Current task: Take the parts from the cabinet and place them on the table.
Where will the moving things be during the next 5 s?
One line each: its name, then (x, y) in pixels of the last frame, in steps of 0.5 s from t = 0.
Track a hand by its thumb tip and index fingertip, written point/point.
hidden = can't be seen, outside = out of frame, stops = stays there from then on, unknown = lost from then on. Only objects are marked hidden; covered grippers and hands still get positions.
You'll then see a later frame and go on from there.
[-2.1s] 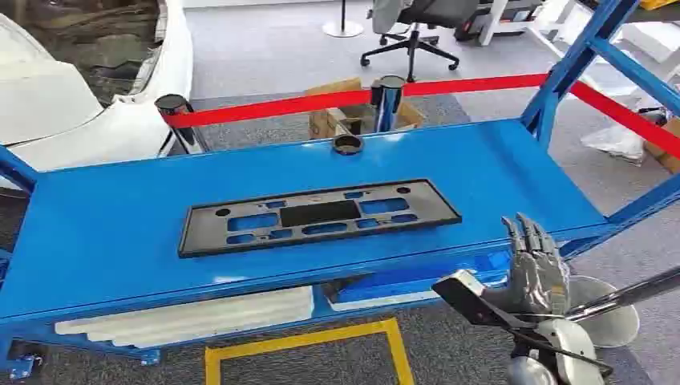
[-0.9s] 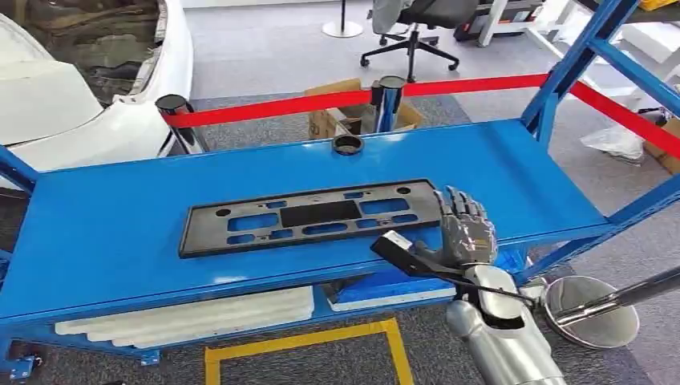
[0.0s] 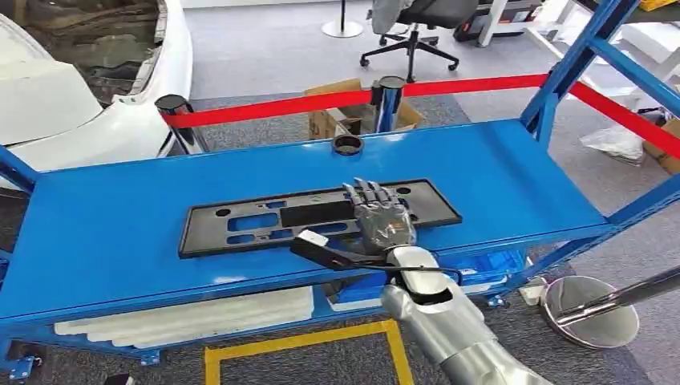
black license plate holder: (320, 217) (320, 217) (320, 217) (339, 216) (347, 200) (436, 172) (525, 144) (522, 160) (507, 169) (472, 166) (465, 160)
right robot hand: (342, 237)/(345, 185) (325, 238)/(317, 192) (335, 233)/(328, 206) (348, 231)/(343, 213) (362, 222)/(361, 202) (446, 217)/(454, 197) (530, 212)/(547, 191) (529, 231)/(549, 209) (517, 240)/(541, 218) (490, 235)/(516, 213) (485, 227)/(512, 206)

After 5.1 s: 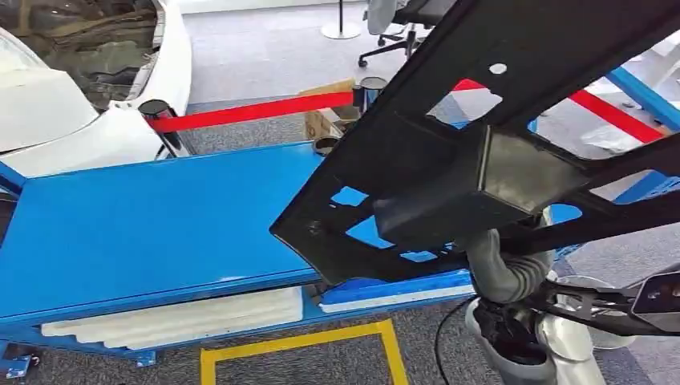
black license plate holder: (465, 158) (459, 172) (461, 160) (454, 170) (459, 155) (458, 156) (456, 160) (448, 177) (439, 194) (448, 215) (467, 238)
right robot hand: (485, 225)/(512, 204) (478, 238)/(506, 217) (480, 225)/(508, 204) (474, 234)/(502, 213) (476, 223)/(506, 202) (476, 223)/(506, 202) (475, 227)/(504, 205) (467, 245)/(498, 221) (460, 264)/(491, 237) (468, 285)/(499, 258) (486, 307)/(516, 282)

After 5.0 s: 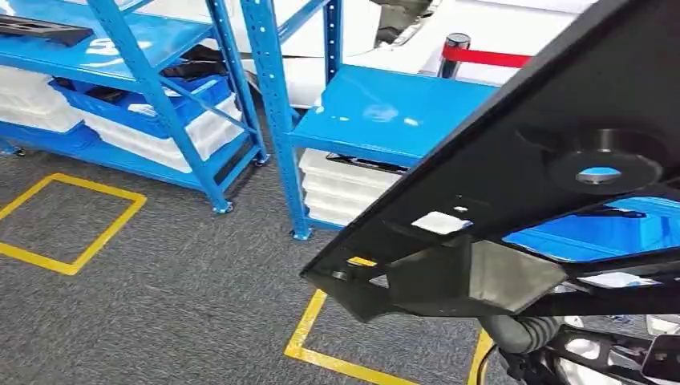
black license plate holder: (467, 238) (465, 242) (464, 237) (460, 233) (455, 231) (454, 223) (453, 213) (450, 199) (453, 194) (457, 191) (462, 187)
right robot hand: (486, 307)/(516, 282) (483, 310)/(513, 284) (483, 305)/(514, 279) (479, 301)/(510, 276) (474, 299)/(505, 273) (473, 292)/(504, 266) (472, 284)/(503, 257) (471, 268)/(503, 242) (474, 263)/(506, 237) (478, 258)/(510, 234) (483, 254)/(514, 230)

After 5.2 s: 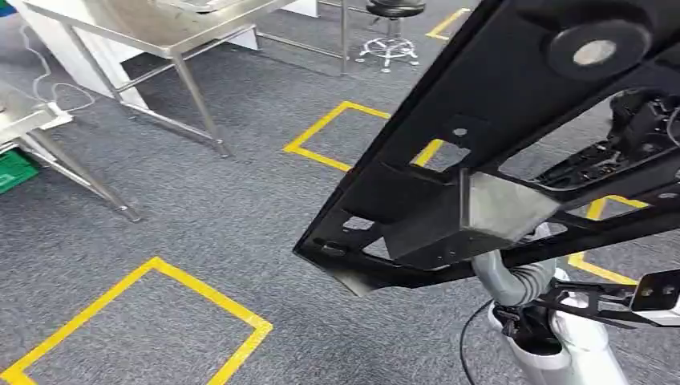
black license plate holder: (464, 186) (479, 186) (481, 183) (467, 177) (458, 173) (449, 170) (459, 167) (472, 167) (478, 169) stops
right robot hand: (485, 252)/(515, 229) (496, 249)/(528, 227) (499, 244)/(531, 224) (489, 238)/(520, 219) (480, 236)/(512, 216) (472, 234)/(504, 213) (478, 233)/(511, 212) (488, 234)/(521, 213) (494, 236)/(527, 215) stops

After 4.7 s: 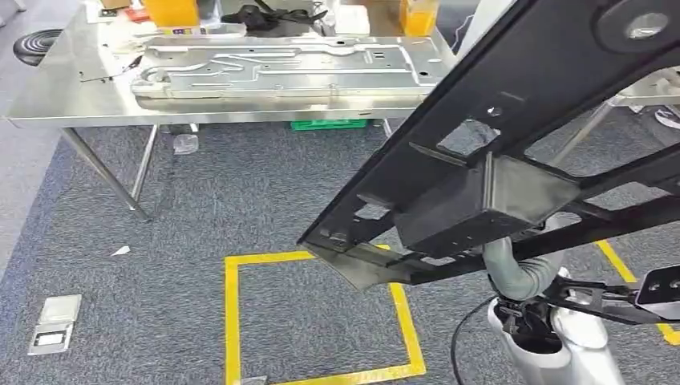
black license plate holder: (482, 170) (482, 174) (484, 177) (487, 175) (477, 176) (471, 178) (484, 180) (483, 169) (446, 164) (458, 154) (438, 151)
right robot hand: (496, 237)/(529, 216) (498, 241)/(531, 220) (497, 244)/(530, 223) (500, 241)/(533, 220) (493, 241)/(525, 220) (490, 241)/(521, 220) (501, 244)/(533, 222) (499, 234)/(530, 213) (466, 229)/(497, 207) (473, 225)/(505, 202) (458, 224)/(489, 200)

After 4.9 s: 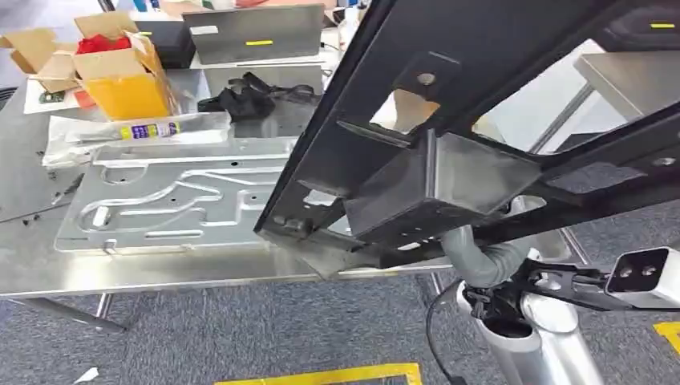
black license plate holder: (435, 151) (450, 151) (409, 112) (421, 74) (335, 111) (273, 200) (253, 211) (266, 196) (264, 206) (275, 203) (286, 200)
right robot hand: (456, 223)/(487, 200) (469, 227)/(500, 200) (425, 173)/(458, 158) (429, 110)/(458, 100) (400, 167)/(396, 134) (313, 221)/(301, 203) (270, 225)/(255, 211) (271, 208)/(258, 192) (256, 228)/(248, 186) (376, 247)/(345, 186) (495, 266)/(443, 187)

